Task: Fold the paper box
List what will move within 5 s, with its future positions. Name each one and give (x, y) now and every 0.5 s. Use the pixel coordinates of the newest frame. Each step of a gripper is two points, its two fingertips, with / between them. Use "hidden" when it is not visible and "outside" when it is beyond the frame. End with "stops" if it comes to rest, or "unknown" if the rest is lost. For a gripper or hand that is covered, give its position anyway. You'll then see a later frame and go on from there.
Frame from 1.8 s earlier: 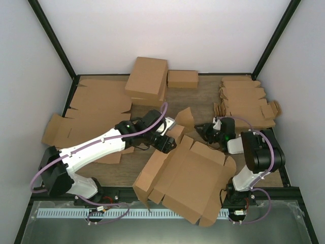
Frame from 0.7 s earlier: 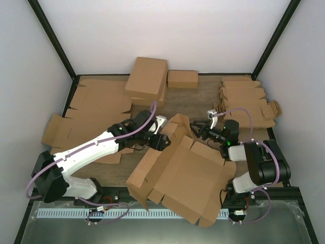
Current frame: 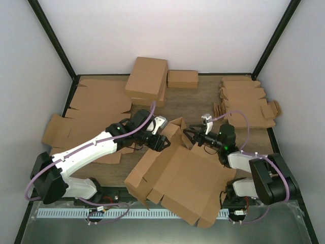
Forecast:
brown cardboard box with lid: (178, 173) (176, 176) (175, 178) (173, 180) (171, 179) (170, 181) (165, 185) (158, 187) (156, 187) (155, 186) (158, 184)
robot's left gripper: (161, 139)/(170, 144) (163, 140)/(172, 147) (169, 143)/(177, 152) (168, 141)/(175, 151) (167, 135)/(174, 146) (170, 139)/(176, 150) (169, 139)/(175, 150) (166, 138)/(172, 148) (161, 139)/(167, 149) stops
robot's right gripper: (184, 131)/(189, 126) (185, 135)/(191, 130) (186, 145)/(192, 138) (181, 149)/(188, 140) (178, 145)/(186, 137) (178, 149)/(187, 141) (173, 158)/(182, 148) (174, 163)/(182, 151) (173, 165)/(180, 153) (173, 157)/(178, 150) (172, 150)/(178, 145)

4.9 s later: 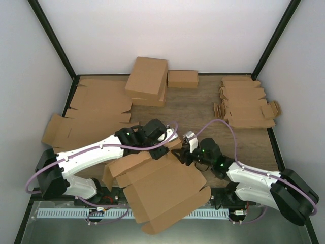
brown cardboard box with lid: (158, 184) (159, 184) (160, 182) (164, 182) (164, 182) (164, 183) (164, 183) (165, 184) (165, 186) (166, 173) (167, 144)
robot's left gripper: (162, 140)/(168, 151) (162, 140)/(169, 150) (163, 137)/(171, 147) (164, 138)/(171, 148) (163, 138)/(171, 148) (163, 138)/(171, 148) (164, 140)/(171, 150) (166, 142)/(173, 152) (167, 142)/(174, 153) (159, 123)/(175, 137) (125, 114)/(145, 119)
robot's right gripper: (172, 151)/(178, 146) (173, 144)/(177, 142) (175, 139)/(177, 139) (176, 138)/(177, 137) (176, 142)/(183, 140) (177, 142)/(177, 142) (178, 139)/(184, 136) (178, 139)/(180, 137) (179, 137)/(179, 137) (186, 130)/(187, 130) (206, 115)/(206, 115)

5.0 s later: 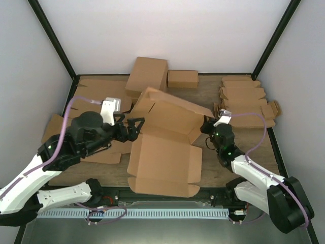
brown cardboard box with lid: (168, 141) (165, 132) (163, 131) (163, 133) stops
robot's left gripper: (125, 115)/(145, 119) (129, 131)/(146, 133) (142, 128)/(143, 128) (145, 124)/(145, 124) (144, 123)/(145, 124) (146, 124)/(147, 125) (150, 121)/(150, 121) (146, 122)/(151, 124) (140, 111)/(152, 114) (139, 105)/(149, 104) (148, 104)/(155, 102)
robot's right gripper: (206, 114)/(207, 114) (206, 111)/(206, 111) (199, 118)/(203, 122) (188, 134)/(198, 139) (188, 143)/(201, 147) (188, 144)/(201, 147) (190, 137)/(204, 138) (185, 133)/(197, 133) (192, 129)/(205, 129) (198, 121)/(212, 122) (203, 113)/(214, 115)

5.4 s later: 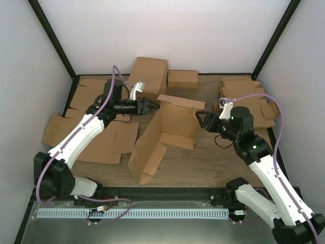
robot's left gripper: (154, 107)/(159, 106) (158, 110)/(160, 110) (158, 110)/(160, 109) (157, 108)/(160, 108) (156, 108)/(159, 107) (159, 110)/(161, 109) (159, 110)/(162, 110) (160, 111)/(162, 110) (157, 111)/(161, 111) (151, 112)/(162, 118) (151, 119)/(163, 128)
robot's right gripper: (197, 113)/(206, 115) (198, 117)/(204, 118) (198, 117)/(204, 118) (197, 117)/(204, 118) (201, 115)/(210, 116) (205, 108)/(217, 107) (185, 90)/(198, 86) (174, 117)/(183, 111) (177, 120)/(187, 110) (178, 119)/(188, 106) (178, 119)/(188, 105)

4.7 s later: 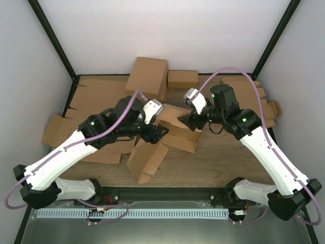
brown cardboard box with lid: (163, 139) (160, 139) (161, 139) (162, 139) (166, 138) (170, 138) (172, 137) (167, 135) (160, 129) (158, 130) (159, 137)
robot's left gripper: (155, 119)/(168, 130) (147, 117)/(157, 124) (148, 119)/(148, 120) (146, 119)/(146, 119) (154, 119)/(154, 119) (157, 119)/(157, 119) (160, 120)/(161, 120) (158, 113)/(169, 120) (100, 95)/(114, 108) (117, 114)/(136, 121) (121, 127)/(140, 132)
robot's right gripper: (178, 119)/(188, 105) (178, 119)/(188, 105) (178, 117)/(187, 104) (179, 118)/(188, 104) (182, 124)/(189, 110) (184, 120)/(190, 108) (185, 113)/(188, 106) (186, 106)/(186, 105) (190, 98)/(190, 98) (186, 139)/(187, 139) (186, 145)/(187, 145)

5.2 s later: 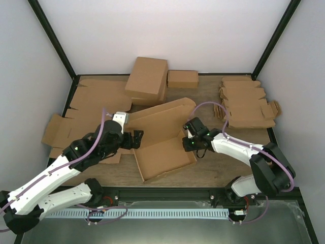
brown cardboard box with lid: (160, 138) (160, 135) (160, 131) (160, 131) (159, 129) stops
robot's left gripper: (124, 129)/(143, 132) (125, 128)/(144, 131) (125, 129)/(145, 131) (126, 129)/(145, 131) (125, 130)/(144, 132) (125, 132)/(144, 134) (127, 149)/(144, 147) (128, 158)/(145, 154) (129, 157)/(145, 152) stops
robot's right gripper: (184, 145)/(187, 144) (184, 148)/(190, 147) (184, 145)/(190, 144) (179, 139)/(187, 137) (179, 134)/(184, 133) (182, 134)/(183, 133) (178, 136)/(188, 134) (184, 145)/(192, 143) (183, 136)/(184, 135) (180, 140)/(191, 137) (185, 153)/(192, 152)

